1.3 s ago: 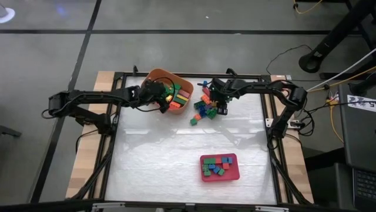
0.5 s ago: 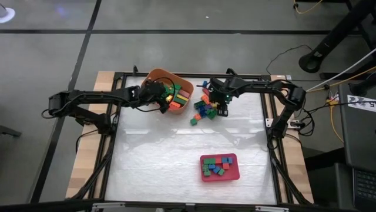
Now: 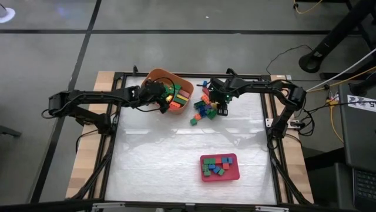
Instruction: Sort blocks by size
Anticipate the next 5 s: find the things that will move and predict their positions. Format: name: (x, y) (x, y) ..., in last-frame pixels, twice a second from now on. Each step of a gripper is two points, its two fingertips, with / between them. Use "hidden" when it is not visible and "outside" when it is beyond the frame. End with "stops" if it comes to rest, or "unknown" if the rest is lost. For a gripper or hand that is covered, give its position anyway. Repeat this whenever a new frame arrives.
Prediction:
yellow rectangular brick: hidden hidden hidden hidden hidden hidden hidden hidden (183, 84) (183, 88) (183, 94)
robot's left gripper: (165, 91)/(170, 97) (165, 91)/(170, 97) (165, 91)/(170, 97) (166, 92)/(170, 98) (166, 92)/(170, 98) (166, 92)/(170, 98) (166, 92)/(170, 98) (166, 92)/(170, 98) (166, 92)/(170, 98) (166, 93)/(171, 99) (183, 109)/(185, 117)
robot's right gripper: (218, 107)/(219, 102) (218, 107)/(219, 102) (218, 107)/(218, 101) (217, 109)/(217, 104) (216, 109)/(217, 104) (215, 108)/(216, 103) (218, 109)/(219, 104) (217, 105)/(217, 101) (191, 91)/(192, 86) (186, 91)/(187, 83) (207, 92)/(209, 84)

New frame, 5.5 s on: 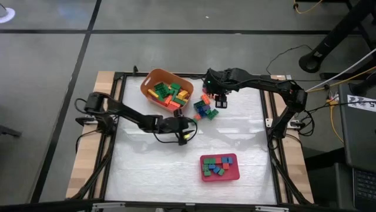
yellow rectangular brick: (183, 94) (183, 91) (183, 90) stops
small green block: (194, 122) (194, 121) (194, 121) (194, 120) (193, 120) (194, 121) (197, 131) (204, 155) (209, 168) stops
robot's left gripper: (193, 122)/(194, 130) (192, 119)/(194, 126) (194, 118)/(196, 125) (192, 116)/(194, 122) (192, 115)/(194, 121) (194, 117)/(197, 123) (200, 127)/(201, 131) (207, 157)/(207, 161) (212, 164)/(210, 173) (209, 152)/(207, 161) (208, 141)/(207, 150)
robot's right gripper: (218, 97)/(218, 89) (218, 99)/(219, 91) (217, 100)/(218, 92) (217, 99)/(218, 92) (217, 99)/(218, 92) (217, 100)/(218, 92) (219, 108)/(220, 101) (220, 113)/(221, 106) (216, 111)/(216, 104) (218, 113)/(217, 106) (216, 116)/(214, 109)

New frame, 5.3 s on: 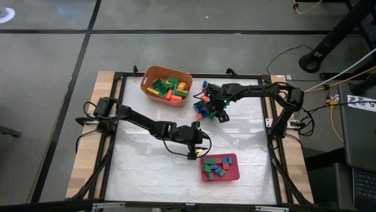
orange plastic bin: (166, 85) (166, 85) (166, 85) (166, 85) (166, 86) (167, 87) (170, 91) (171, 94) stops
yellow rectangular brick: (182, 87) (182, 87) (182, 87) (182, 87) (182, 87) (183, 88) (184, 91) (185, 93) stops
green rectangular brick: (213, 114) (213, 114) (207, 102) (183, 88) (174, 91) hidden hidden hidden (175, 96) (175, 94) (176, 93)
robot's left gripper: (208, 140)/(208, 149) (207, 139)/(206, 148) (187, 114)/(188, 123) (179, 106)/(182, 114) (178, 100)/(182, 108) (179, 84)/(184, 91) (184, 97)/(188, 104) (183, 100)/(186, 108) (165, 111)/(169, 118) (160, 109)/(165, 115) (159, 105)/(164, 111)
robot's right gripper: (215, 116)/(212, 109) (216, 118)/(214, 112) (211, 109)/(209, 104) (185, 87)/(185, 80) (187, 84)/(187, 75) (206, 83)/(206, 74) (216, 111)/(215, 103) (210, 111)/(210, 102) (210, 112)/(209, 104) (210, 114)/(209, 106) (210, 112)/(209, 109)

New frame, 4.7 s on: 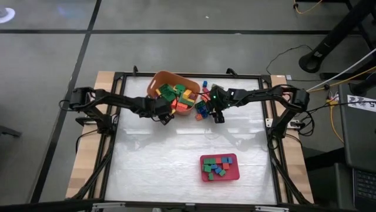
small green block: (207, 109) (207, 107) (210, 122) (215, 141) (219, 160) stops
robot's left gripper: (160, 106)/(165, 111) (162, 106)/(167, 112) (183, 114)/(187, 122) (195, 120)/(198, 127) (196, 112)/(199, 119) (196, 114)/(199, 121) (196, 115)/(199, 122) (199, 120)/(201, 127) (200, 116)/(204, 123) (197, 110)/(201, 117) (197, 114)/(200, 121)
robot's right gripper: (210, 114)/(209, 107) (213, 111)/(212, 108) (215, 128)/(215, 125) (221, 156)/(220, 151) (223, 161)/(221, 157) (222, 161)/(221, 156) (223, 163)/(220, 155) (226, 161)/(223, 153) (226, 136)/(225, 128) (226, 122)/(225, 114) (225, 113)/(225, 105)

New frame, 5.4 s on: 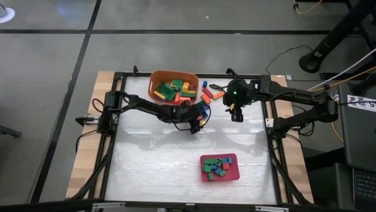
small orange block: (199, 117) hidden hidden hidden hidden hidden (205, 162) stops
small blue block: (201, 111) (201, 111) (201, 111) (201, 111) (201, 111) (201, 111) (201, 111) (201, 111) (196, 114) (193, 116) (192, 117)
robot's left gripper: (197, 114)/(200, 121) (201, 114)/(204, 121) (196, 115)/(200, 121) (196, 113)/(200, 119) (198, 117)/(200, 121) (209, 144)/(210, 149) (206, 161)/(206, 168) (203, 152)/(202, 161) (188, 126)/(189, 136) (186, 124)/(187, 134) (184, 125)/(185, 134)
robot's right gripper: (226, 111)/(226, 103) (226, 111)/(226, 103) (226, 111)/(226, 103) (228, 114)/(227, 106) (226, 117)/(225, 109) (218, 114)/(218, 107) (209, 109)/(211, 102) (206, 107)/(210, 102) (204, 114)/(208, 109) (202, 116)/(207, 111) (203, 117)/(206, 113)

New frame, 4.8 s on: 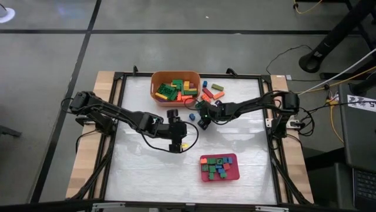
small blue block: hidden (208, 137) (214, 155) (217, 169) (216, 175) stops
small blue block: (192, 117) (192, 117) (192, 117) (192, 117) (192, 117) (192, 117) (192, 116) (192, 116) (196, 120) (202, 140) (204, 159)
robot's left gripper: (186, 124)/(186, 134) (181, 124)/(184, 132) (186, 115)/(190, 122) (188, 114)/(192, 120) (189, 110)/(193, 116) (190, 112)/(193, 119) (190, 112)/(193, 119) (191, 111)/(194, 118) (192, 115)/(193, 119) (207, 138)/(207, 142) (205, 160)/(204, 165)
robot's right gripper: (203, 117)/(207, 112) (202, 127)/(204, 124) (214, 160)/(213, 155) (217, 170)/(216, 161) (217, 169)/(215, 161) (218, 169)/(216, 161) (218, 169)/(216, 161) (218, 169)/(216, 161) (218, 169)/(216, 161) (216, 166)/(214, 158) (216, 149)/(216, 140)

